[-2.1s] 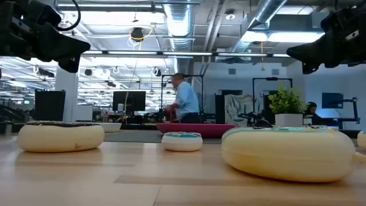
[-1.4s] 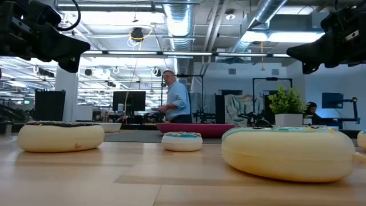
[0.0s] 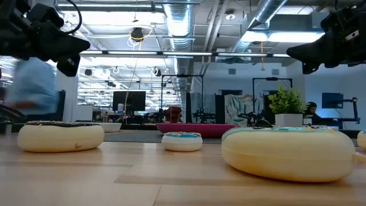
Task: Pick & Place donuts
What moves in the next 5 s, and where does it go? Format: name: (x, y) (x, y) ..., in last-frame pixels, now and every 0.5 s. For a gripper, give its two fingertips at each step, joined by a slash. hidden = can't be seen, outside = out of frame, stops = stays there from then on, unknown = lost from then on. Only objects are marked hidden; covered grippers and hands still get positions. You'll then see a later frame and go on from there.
robot's left gripper: (89, 46)/(89, 46) (96, 49)/(96, 49) (99, 51)/(99, 51) (96, 38)/(96, 38) (86, 24)/(86, 24) (99, 27)/(99, 27) (133, 28)/(133, 28) (121, 41)/(121, 41) (115, 75)/(114, 74) (111, 83)/(106, 81) (92, 108)/(82, 106)

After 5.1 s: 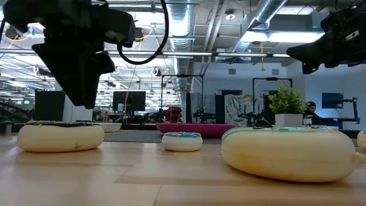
chocolate-frosted donut: (61, 137) (62, 133) (63, 130) (64, 133) (65, 137) (67, 134) (78, 123) (117, 97) (173, 78) (184, 97) (187, 110)
robot's left gripper: (91, 109)/(80, 107) (89, 111)/(76, 111) (86, 130)/(71, 134) (89, 127)/(74, 131) (89, 133)/(74, 138) (88, 140)/(74, 145) (87, 137)/(79, 139) (129, 96)/(126, 95) (182, 76)/(183, 75) (186, 110)/(186, 111) (192, 118)/(193, 118)

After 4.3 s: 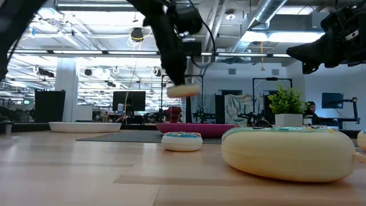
chocolate-frosted donut: (183, 91) (186, 105) (189, 119) (191, 124) stops
robot's left gripper: (186, 96)/(185, 96) (191, 119)/(191, 119) (191, 125)/(191, 125) (193, 123)/(194, 124) (193, 116)/(193, 118) (201, 94)/(203, 90) (213, 79)/(213, 79) (206, 90)/(206, 90) (153, 67)/(153, 67) (98, 25)/(98, 25) (69, 26)/(69, 26)
robot's right gripper: (287, 53)/(287, 53) (287, 53)/(287, 53) (287, 53)/(287, 53) (287, 53)/(287, 53) (287, 53)/(287, 53) (287, 53)/(287, 53) (287, 53)/(287, 53) (287, 53)/(287, 53) (284, 49)/(284, 49) (268, 21)/(268, 21) (218, 21)/(218, 21)

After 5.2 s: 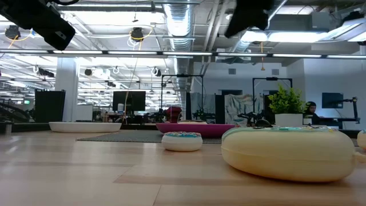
small white donut with blue icing: (182, 141) (182, 141) (182, 141) (182, 141) (182, 141) (182, 141) (182, 141) (186, 141) (184, 131) (183, 111) (153, 68)
robot's left gripper: (69, 26)/(69, 26) (86, 26)/(86, 26) (140, 48)/(140, 48) (180, 84)/(178, 83) (197, 99)/(193, 94) (197, 112)/(194, 110) (200, 135)/(195, 139) (194, 148)/(190, 154) (191, 149)/(187, 154) (189, 116)/(187, 114) (157, 68)/(159, 66)
robot's right gripper: (229, 37)/(229, 37) (313, 81)/(313, 81) (357, 97)/(357, 97) (349, 97)/(349, 97) (352, 101)/(352, 101) (342, 100)/(342, 100) (339, 99)/(339, 99) (339, 99)/(339, 99) (339, 99)/(339, 99) (339, 99)/(339, 99) (329, 94)/(329, 94)

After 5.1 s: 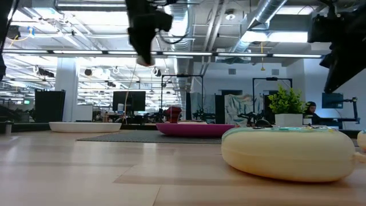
small white donut with blue icing: (145, 61) (94, 102) (90, 112) (88, 120) (90, 124) (91, 125) hidden hidden hidden hidden hidden
robot's left gripper: (145, 67)/(147, 66) (93, 107)/(100, 108) (81, 121)/(90, 122) (89, 121)/(97, 122) (90, 127)/(98, 129) (90, 127)/(100, 129) (90, 118)/(102, 120) (104, 86)/(114, 83) (117, 67)/(117, 66) (105, 51)/(105, 51) (91, 42)/(91, 42)
robot's right gripper: (327, 92)/(327, 92) (302, 82)/(302, 82) (288, 81)/(288, 81) (284, 81)/(284, 81) (284, 81)/(284, 81) (284, 81)/(284, 81) (284, 81)/(284, 81) (283, 81)/(283, 81) (282, 81)/(283, 81) (286, 80)/(286, 82) (325, 71)/(317, 84)

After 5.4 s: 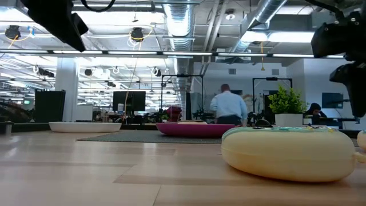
tan donut with light blue icing: (365, 140) (365, 140) (363, 135) (297, 91) (225, 95) (217, 117) (220, 122) (219, 122) stops
robot's left gripper: (84, 51)/(84, 51) (81, 55)/(81, 55) (77, 57)/(77, 57) (72, 61)/(72, 61) (67, 60)/(67, 60) (64, 61)/(64, 61) (66, 61)/(66, 61) (66, 61)/(66, 61) (66, 59)/(66, 59) (60, 49)/(60, 49) (16, 11)/(16, 11)
robot's right gripper: outside/(359, 117) outside outside (306, 101)/(304, 102) (211, 85)/(213, 86) (217, 123)/(220, 123) (222, 124)/(226, 124) (217, 111)/(225, 111) (228, 89)/(233, 89) (278, 86)/(278, 86) (285, 97)/(285, 97)

